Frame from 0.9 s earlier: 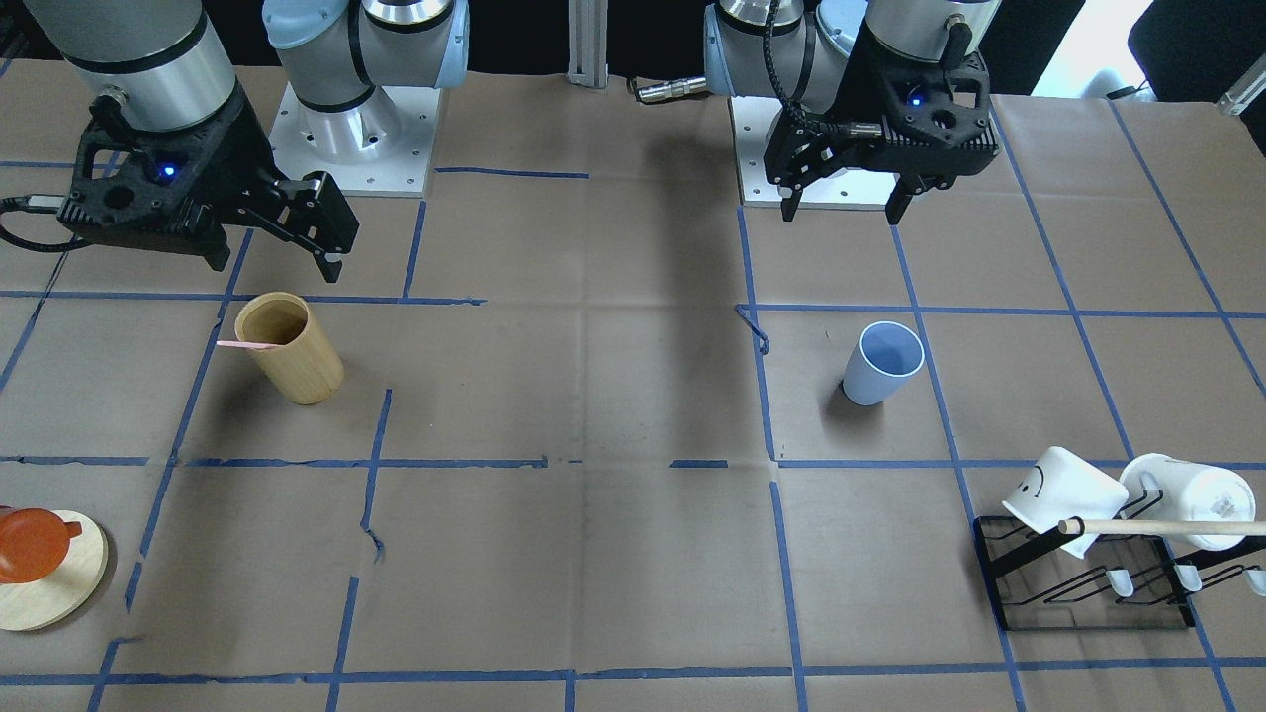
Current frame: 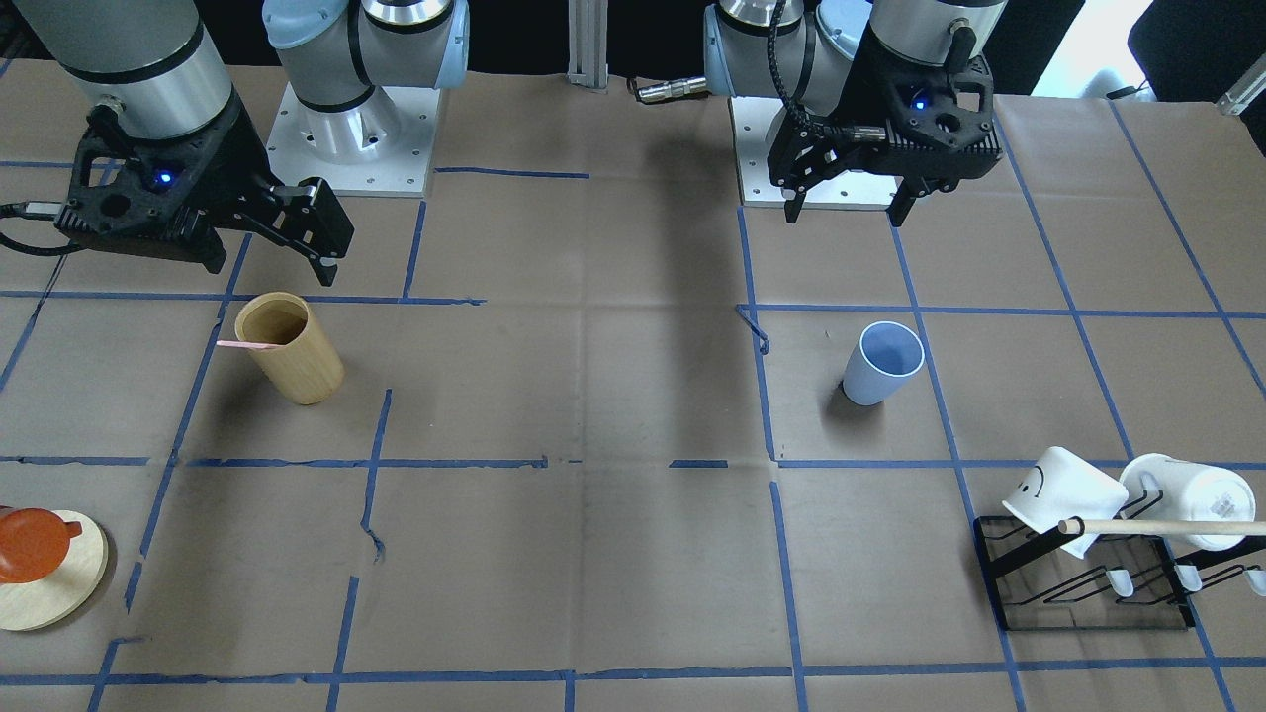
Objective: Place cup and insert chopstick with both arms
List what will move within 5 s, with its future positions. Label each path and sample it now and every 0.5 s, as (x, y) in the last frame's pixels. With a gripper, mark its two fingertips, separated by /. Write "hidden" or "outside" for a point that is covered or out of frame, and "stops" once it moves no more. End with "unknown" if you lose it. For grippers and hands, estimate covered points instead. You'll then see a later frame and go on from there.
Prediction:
light blue cup: (882, 364) (882, 364) (882, 364) (882, 364) (881, 366) (837, 375) (716, 397) (617, 415) (595, 424) (574, 433) (568, 435)
pink chopstick: (263, 346) (263, 346) (263, 346) (263, 346) (263, 346) (261, 343) (254, 336) (249, 327) (250, 310) (251, 294) hidden
robot's left gripper: (888, 222)/(794, 218) (916, 262)/(829, 251) (910, 324)/(835, 313) (877, 358)/(817, 349) (860, 364)/(834, 360) (839, 366)/(835, 366) (718, 387)/(714, 388) (576, 423)/(572, 425) (562, 428)/(543, 432) (600, 415)/(529, 430) (688, 351)/(600, 360)
robot's right gripper: (326, 278)/(224, 265) (252, 288)/(149, 276) (227, 323)/(129, 310) (270, 341)/(183, 329) (281, 348)/(196, 337) (266, 355)/(207, 347) (232, 354)/(227, 353) (185, 331)/(179, 330) (130, 302)/(123, 301) (185, 310)/(178, 309) (216, 336)/(209, 335)

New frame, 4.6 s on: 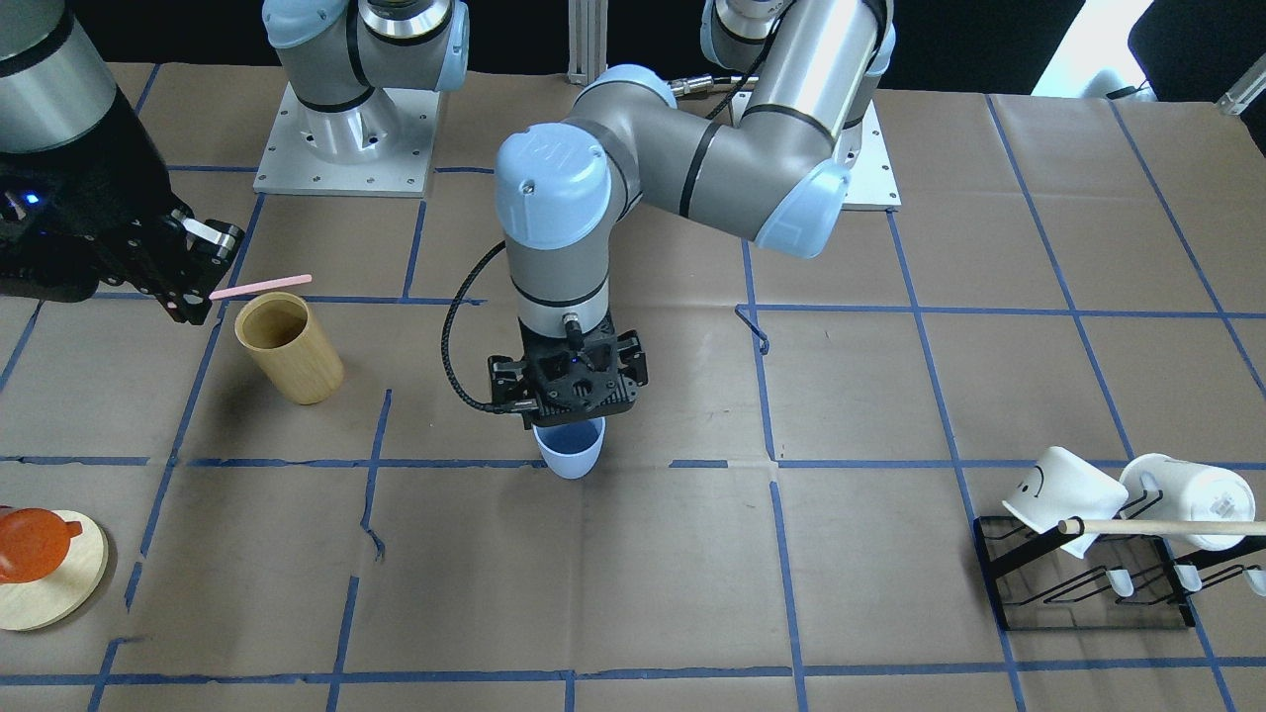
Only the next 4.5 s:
pink chopstick: (251, 289) hidden hidden hidden hidden hidden hidden hidden hidden (560, 451)
robot's left gripper: (612, 404)/(532, 420) (740, 321)/(648, 325) (857, 251)/(759, 245) (868, 246)/(770, 239) stops
robot's right gripper: (197, 314)/(190, 313) (231, 355)/(224, 354) (390, 434)/(383, 433) (531, 477)/(524, 476) (548, 481)/(542, 480) (557, 480)/(551, 479) (565, 475)/(540, 472) (583, 472)/(488, 459) (413, 419)/(305, 403) (305, 314)/(202, 296)

